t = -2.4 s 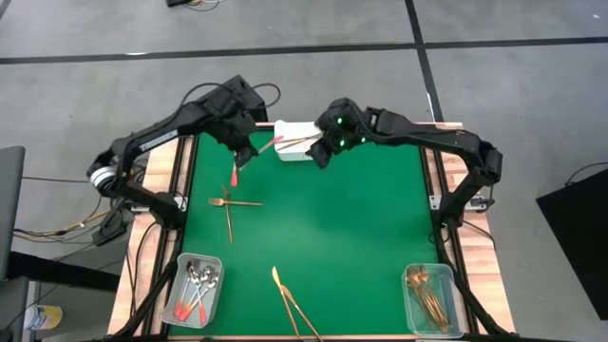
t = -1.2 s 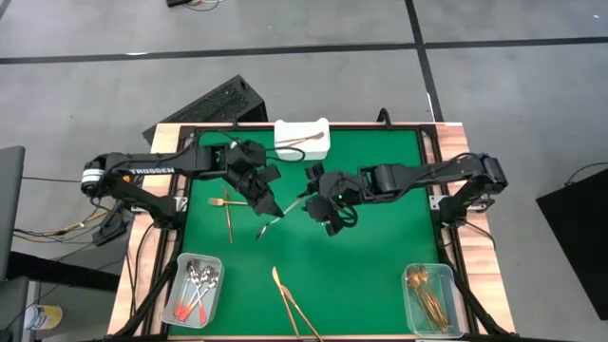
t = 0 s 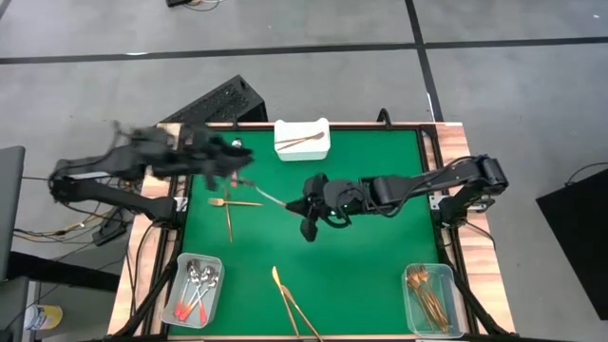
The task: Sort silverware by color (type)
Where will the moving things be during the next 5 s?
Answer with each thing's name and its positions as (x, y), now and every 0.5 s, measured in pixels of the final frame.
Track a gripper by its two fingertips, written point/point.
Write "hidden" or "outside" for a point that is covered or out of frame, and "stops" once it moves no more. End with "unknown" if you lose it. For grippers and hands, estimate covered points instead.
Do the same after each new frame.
silver spoon with red handle: (263, 193) (260, 175) (259, 168) (260, 167) (260, 167) (249, 186) (224, 240) (199, 294) stops
robot's left gripper: (256, 152)/(256, 159) (239, 160)/(242, 169) (254, 153)/(257, 161) (254, 149)/(255, 152) (261, 156)/(262, 160) (254, 179)/(254, 179) (216, 243)/(216, 243) (195, 269)/(195, 269) (201, 256)/(211, 260) (223, 202)/(234, 207) (235, 158)/(245, 163)
robot's right gripper: (287, 207)/(287, 207) (276, 188)/(276, 188) (276, 187)/(276, 186) (276, 186)/(276, 185) (275, 185)/(275, 185) (278, 190)/(281, 185) (288, 201)/(292, 195) (291, 203)/(296, 197) (300, 214)/(305, 206) (300, 223)/(304, 216) (302, 215)/(307, 208)

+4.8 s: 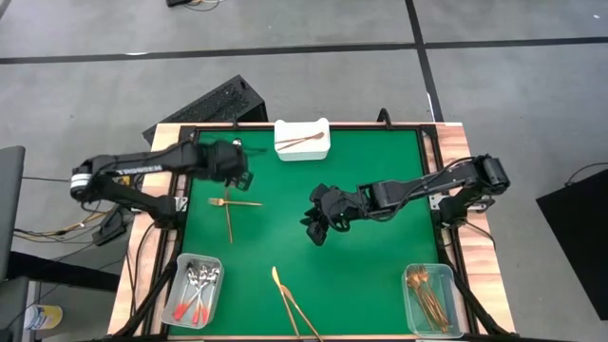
silver spoon with red handle: (235, 162) (235, 162) (235, 162) (236, 158) (238, 160) (224, 202) (210, 245) (198, 274) (197, 289) stops
robot's left gripper: (228, 169)/(239, 174) (236, 152)/(245, 157) (234, 157)/(243, 161) (238, 152)/(238, 153) (245, 140)/(245, 140) (253, 180)/(253, 180) (225, 246)/(225, 246) (204, 269)/(204, 269) (200, 286)/(204, 290) (212, 257)/(214, 261) (217, 220)/(220, 224)
robot's right gripper: (300, 222)/(305, 214) (301, 201)/(307, 195) (302, 187)/(308, 183) (304, 181)/(309, 177) (311, 183)/(316, 178) (324, 215)/(329, 207) (322, 214)/(328, 208) (312, 192)/(318, 189) (300, 241)/(306, 239) (300, 289)/(306, 283) (286, 288)/(292, 283)

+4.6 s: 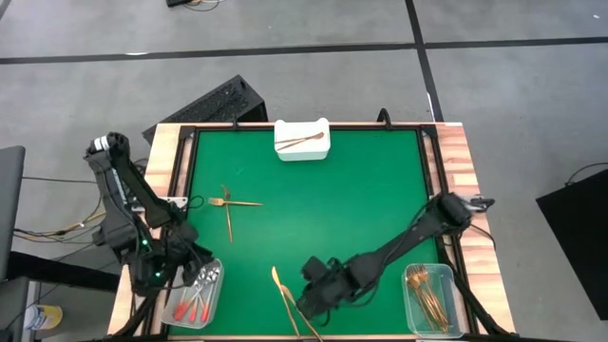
gold fork: (235, 202) (235, 202) (235, 202) (240, 201) (244, 200) (256, 209) (258, 215) (261, 214) (264, 214) (281, 219) (352, 267)
robot's left gripper: (213, 254)/(215, 259) (219, 214)/(222, 218) (234, 197)/(236, 202) (239, 203)/(240, 207) (245, 201)/(245, 201) (269, 212)/(268, 212) (265, 218)/(264, 218) (267, 220)/(267, 220) (271, 220)/(271, 221) (269, 209)/(269, 215) (256, 186)/(261, 196)
robot's right gripper: (302, 293)/(307, 287) (284, 283)/(290, 278) (313, 270)/(320, 263) (325, 269)/(332, 262) (324, 260)/(332, 253) (318, 259)/(323, 253) (277, 246)/(285, 237) (267, 236)/(276, 227) (272, 235)/(275, 231) (291, 236)/(292, 235) (362, 278)/(363, 277)

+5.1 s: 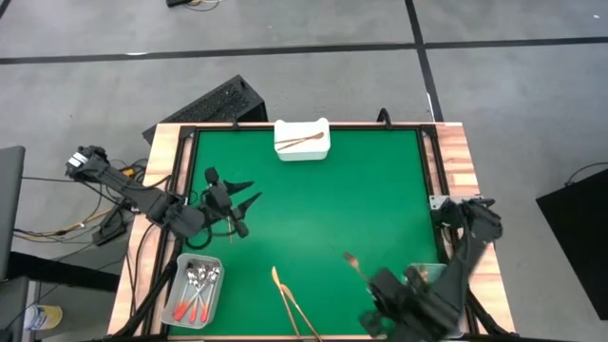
gold fork: (366, 278) (423, 294) hidden hidden (426, 298) stops
gold fork: (228, 214) (228, 214) (228, 214) (228, 214) (228, 214) (228, 214) (254, 211) (265, 214) (276, 217) (297, 224) (354, 247)
robot's left gripper: (255, 182)/(260, 192) (260, 179)/(265, 187) (251, 182)/(257, 188) (239, 182)/(246, 185) (227, 200)/(234, 203) (227, 208)/(231, 209) (259, 204)/(259, 205) (277, 211)/(277, 211) (280, 222)/(280, 222) (288, 223)/(288, 224) (289, 221)/(289, 227)
robot's right gripper: (372, 290)/(373, 289) (436, 312)/(438, 311) (431, 305)/(444, 299) (380, 269)/(396, 262) (371, 261)/(386, 253) (370, 256)/(385, 247) (327, 261)/(339, 250) (296, 237)/(306, 225) (283, 222)/(292, 209) (280, 210)/(281, 209) (307, 225)/(308, 224)

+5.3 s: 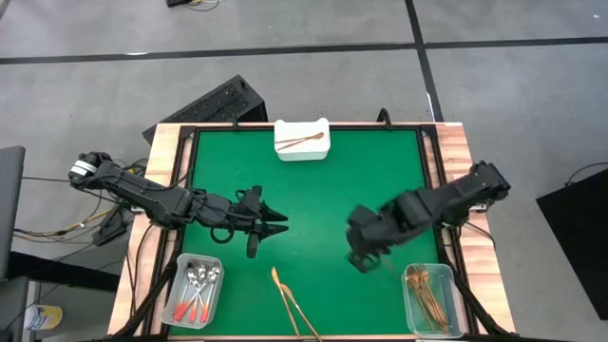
gold fork: (385, 259) (412, 291) (414, 296) stops
gold knife: (301, 313) (301, 313) (301, 313) (301, 313) (301, 313) (302, 313) (304, 296) (302, 263) (299, 265) (299, 263) (306, 257)
robot's left gripper: (288, 220)/(288, 228) (287, 221)/(287, 228) (286, 225)/(285, 233) (294, 264)/(290, 272) (304, 303)/(297, 309) (305, 313)/(299, 318) (301, 293)/(301, 293) (301, 277)/(301, 277) (285, 255)/(285, 255) (254, 241)/(254, 244) (251, 244)/(252, 250)
robot's right gripper: (359, 247)/(360, 246) (407, 274)/(408, 273) (408, 278)/(415, 274) (380, 271)/(394, 262) (363, 273)/(377, 266) (356, 281)/(369, 275) (348, 272)/(362, 268) (314, 288)/(323, 277) (302, 269)/(310, 257) (305, 275)/(311, 263) (313, 264)/(314, 263)

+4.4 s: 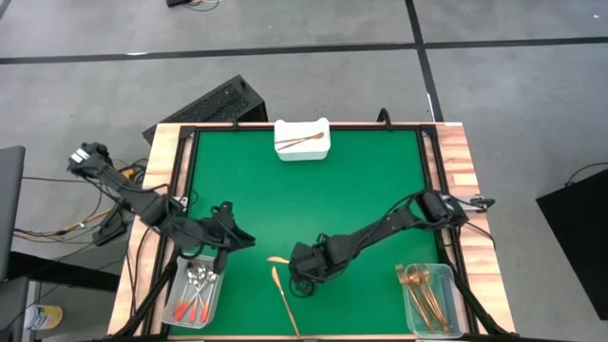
gold knife: (298, 264) (305, 258) (311, 252) (313, 252) (314, 251) (310, 249) (306, 248) (307, 249) (311, 251) (315, 254) (318, 256)
robot's left gripper: (256, 241)/(256, 243) (251, 243)/(252, 250) (256, 229)/(258, 236) (260, 222)/(262, 228) (261, 222)/(264, 228) (263, 219)/(265, 224) (264, 216)/(266, 222) (264, 219)/(265, 225) (264, 218)/(266, 224) (264, 219)/(266, 225) (285, 235)/(286, 241)
robot's right gripper: (304, 274)/(311, 261) (312, 267)/(313, 266) (305, 236)/(305, 236) (306, 253)/(312, 246) (315, 255)/(316, 254) (312, 234)/(312, 234) (314, 251)/(319, 246) (319, 265)/(323, 261) (322, 260)/(322, 260) (311, 255)/(311, 255) (316, 245)/(318, 244)

